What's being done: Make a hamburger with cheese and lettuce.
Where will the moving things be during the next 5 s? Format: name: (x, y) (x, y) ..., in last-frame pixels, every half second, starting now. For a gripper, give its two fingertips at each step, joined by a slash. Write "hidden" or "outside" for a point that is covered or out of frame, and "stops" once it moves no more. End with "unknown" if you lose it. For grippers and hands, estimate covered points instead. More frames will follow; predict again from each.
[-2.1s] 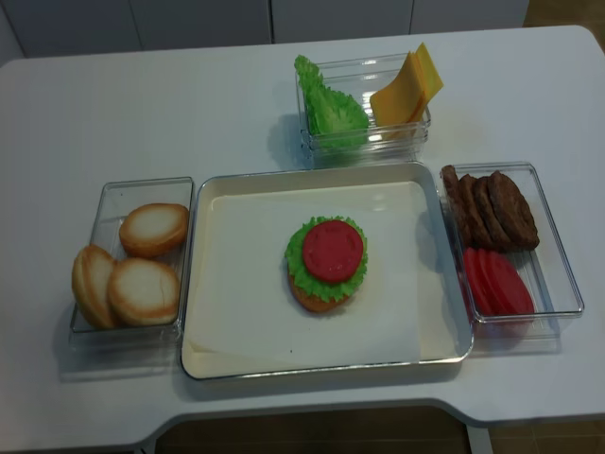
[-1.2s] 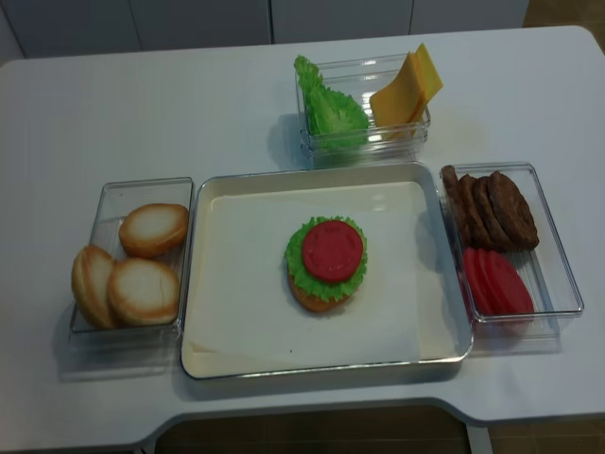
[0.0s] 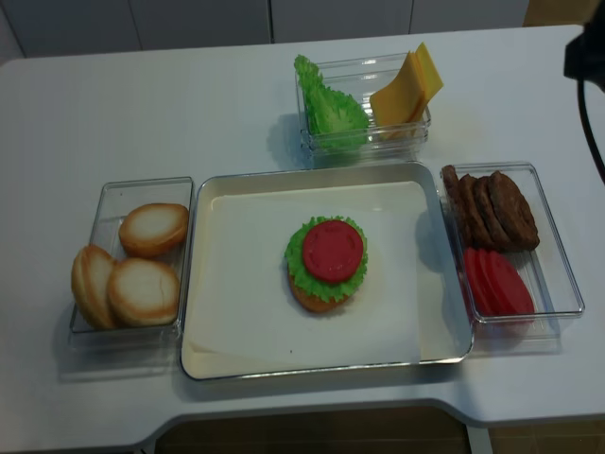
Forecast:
brown meat patty: (458, 205) (458, 205) (458, 205) (458, 205) (458, 205) (459, 205) (462, 203) (463, 188) (472, 165) hidden hidden
black robot gripper: outside (502, 111)/(536, 101) (431, 170)/(463, 160) (436, 195)/(465, 187) (437, 208)/(466, 201) (444, 210)/(463, 205) (449, 205)/(462, 201) (453, 186)/(466, 183) (462, 157)/(477, 153) (435, 158)/(448, 152) (379, 179)/(389, 171)

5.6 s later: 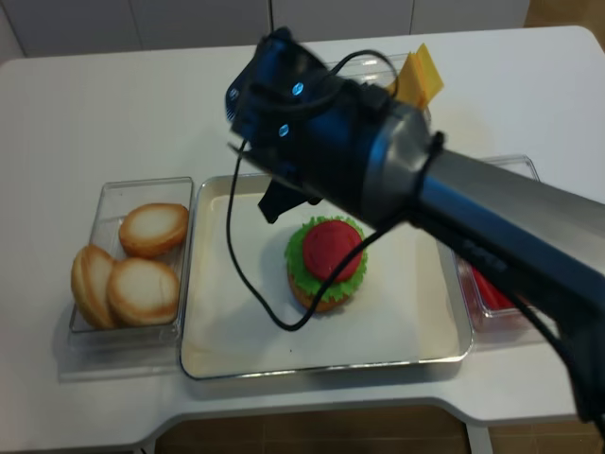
black robot gripper: (313, 204)/(319, 194) (312, 236)/(316, 224) (316, 253)/(320, 242) (315, 260)/(320, 247) (310, 264)/(322, 243) (304, 269)/(323, 239) (294, 280)/(319, 236) (285, 291)/(315, 232) (332, 263)/(367, 218) (393, 226)/(432, 201) outside

